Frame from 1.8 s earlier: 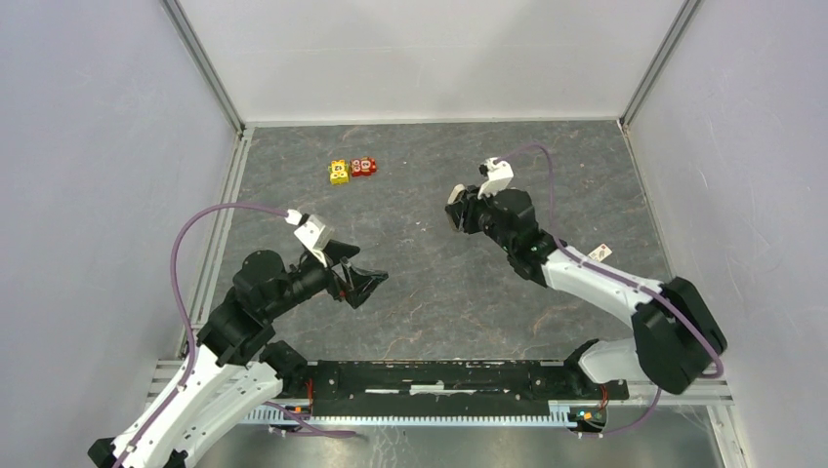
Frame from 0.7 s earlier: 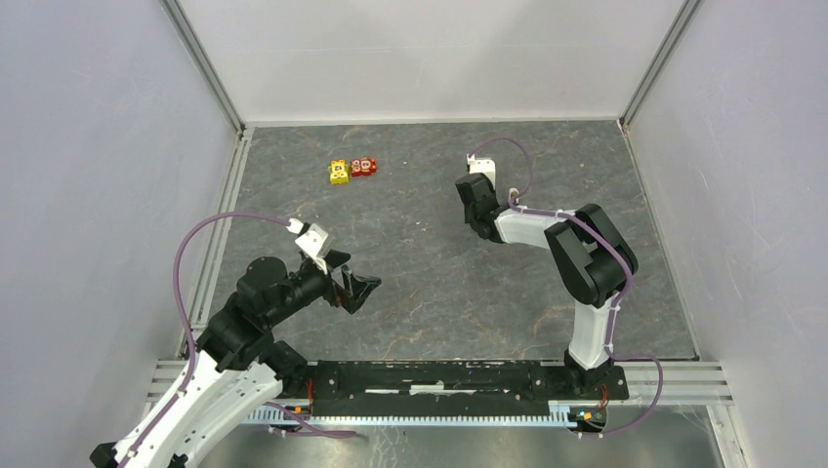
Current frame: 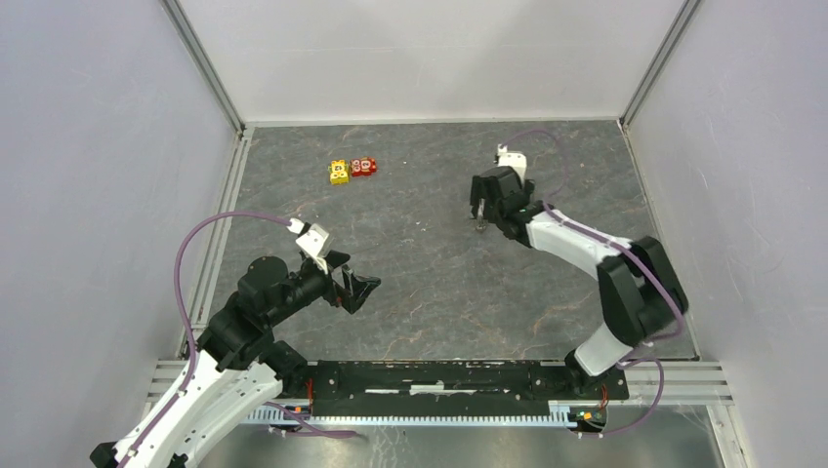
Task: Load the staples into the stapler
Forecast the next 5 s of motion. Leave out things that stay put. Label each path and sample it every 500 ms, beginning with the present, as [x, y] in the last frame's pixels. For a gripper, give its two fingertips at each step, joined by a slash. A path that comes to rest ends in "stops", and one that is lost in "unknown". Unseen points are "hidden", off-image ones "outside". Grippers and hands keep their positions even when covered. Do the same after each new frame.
small white staple box: hidden [599, 255] [598, 255] [598, 256] [590, 257] [585, 257] [585, 258] [583, 258] [579, 257] [558, 259] [516, 269]
robot's right gripper: [480, 206]/[514, 208] [571, 225]/[601, 245] [591, 240]/[622, 260] [587, 238]/[618, 254] [570, 236]/[601, 247] [533, 243]/[565, 245] [566, 242]/[603, 246] [566, 256]/[601, 258] [563, 255]/[592, 257] [548, 257]/[571, 257] [502, 273]/[521, 268]

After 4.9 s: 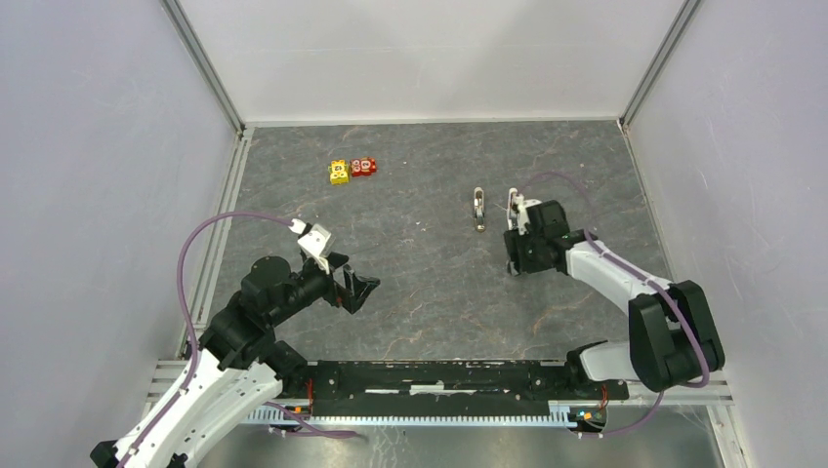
small white staple box: [517, 268] [501, 277] [485, 286] [475, 292] [475, 292] hidden hidden hidden hidden [469, 291] [471, 288]
robot's left gripper: [350, 258]/[378, 279] [352, 259]/[381, 279] [369, 258]/[396, 275] [418, 259]/[442, 279] [456, 273]/[476, 298] [467, 278]/[484, 302] [467, 283]/[481, 303] [472, 287]/[479, 299] [466, 292]/[472, 303] [463, 285]/[470, 296] [465, 282]/[471, 294]
robot's right gripper: [509, 269]/[529, 265] [466, 295]/[485, 287] [475, 274]/[496, 266] [505, 276]/[514, 276] [501, 271]/[512, 272] [503, 269]/[516, 271] [504, 268]/[518, 270] [505, 269]/[519, 271] [499, 273]/[513, 275] [489, 276]/[499, 277] [482, 279]/[489, 282]

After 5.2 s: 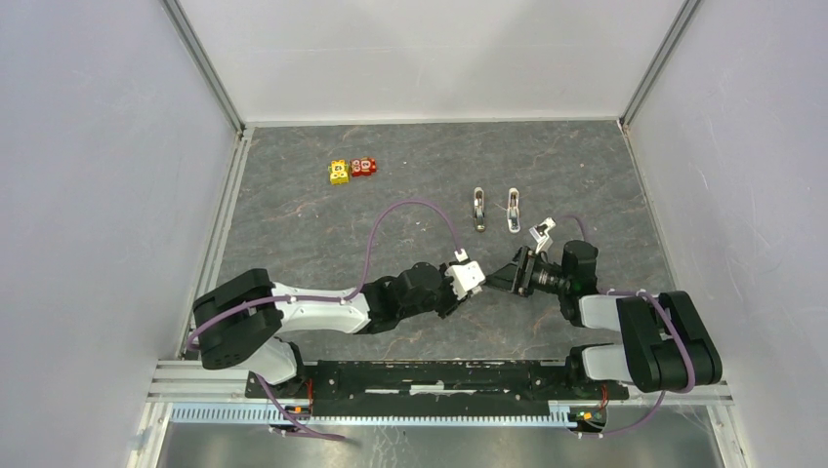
robot's left gripper: [465, 283]/[471, 295] [459, 286]/[464, 297] [456, 287]/[460, 299] [459, 282]/[463, 295] [451, 284]/[457, 296] [453, 285]/[458, 297] [456, 283]/[461, 295] [455, 280]/[461, 295] [436, 270]/[450, 299] [434, 279]/[446, 311] [441, 283]/[449, 307]
robot's right gripper: [480, 281]/[488, 283] [474, 287]/[480, 289] [466, 289]/[472, 292] [466, 287]/[469, 288] [472, 276]/[480, 277] [461, 284]/[469, 284] [456, 286]/[460, 286] stops

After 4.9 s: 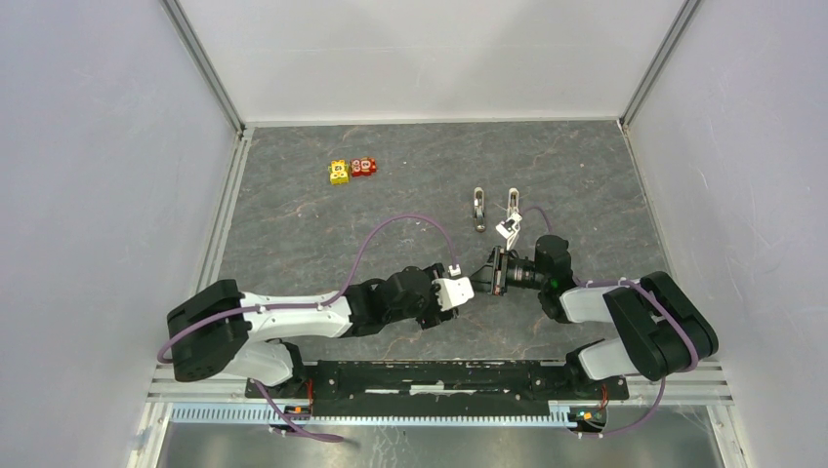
robot's left gripper: [440, 281]/[449, 308] [442, 287]/[448, 304] [441, 291]/[445, 302] [440, 291]/[444, 302] [440, 291]/[444, 302] [440, 291]/[444, 302] [435, 291]/[439, 302] [432, 298]/[436, 309] [438, 290]/[447, 314] [411, 232]/[437, 260] [354, 235]/[387, 260]
robot's right gripper: [457, 287]/[458, 287] [457, 287]/[459, 288] [457, 286]/[459, 287] [464, 282]/[466, 283] [460, 286]/[466, 287] [457, 290]/[460, 290] [467, 281]/[469, 282] [487, 282]/[492, 283] [495, 273]/[509, 275] [483, 269]/[499, 267] [459, 282]/[471, 278]

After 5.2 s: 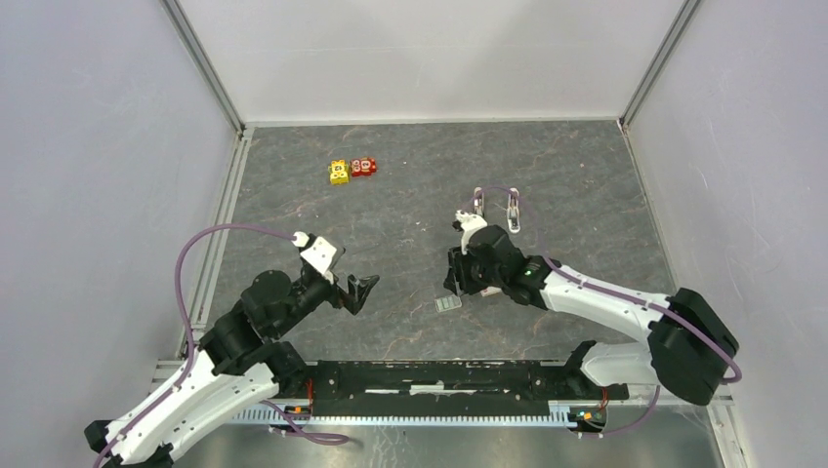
robot's right gripper: [446, 283]/[456, 279] [444, 291]/[452, 288] [445, 297]/[451, 294] [452, 299]/[456, 297] [452, 299]/[457, 297] [452, 299]/[457, 297] [453, 298]/[456, 297] [454, 297]/[457, 296] [451, 291]/[454, 289] [448, 286]/[453, 283] [450, 295]/[455, 293]

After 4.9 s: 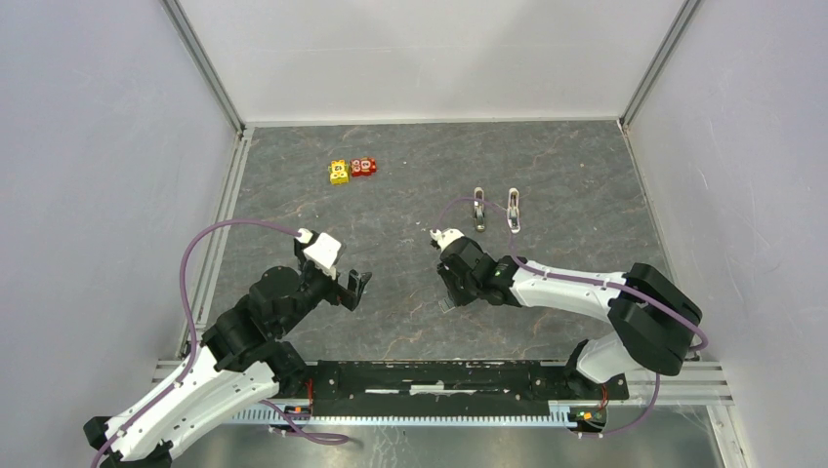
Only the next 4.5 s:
robot's left gripper: [336, 249]/[369, 271] [336, 250]/[370, 271] [336, 250]/[370, 271] [336, 250]/[370, 271] [336, 250]/[370, 271] [336, 250]/[370, 271] [336, 250]/[370, 271] [335, 249]/[369, 271] [332, 248]/[367, 269] [320, 245]/[356, 263]
robot's right gripper: [450, 295]/[455, 292] [451, 297]/[456, 294] [454, 298]/[458, 295] [455, 299]/[458, 297] [454, 296]/[457, 294] [453, 296]/[457, 294] [454, 298]/[458, 296] [454, 297]/[455, 296] [442, 285]/[443, 284] [401, 287]/[402, 287]

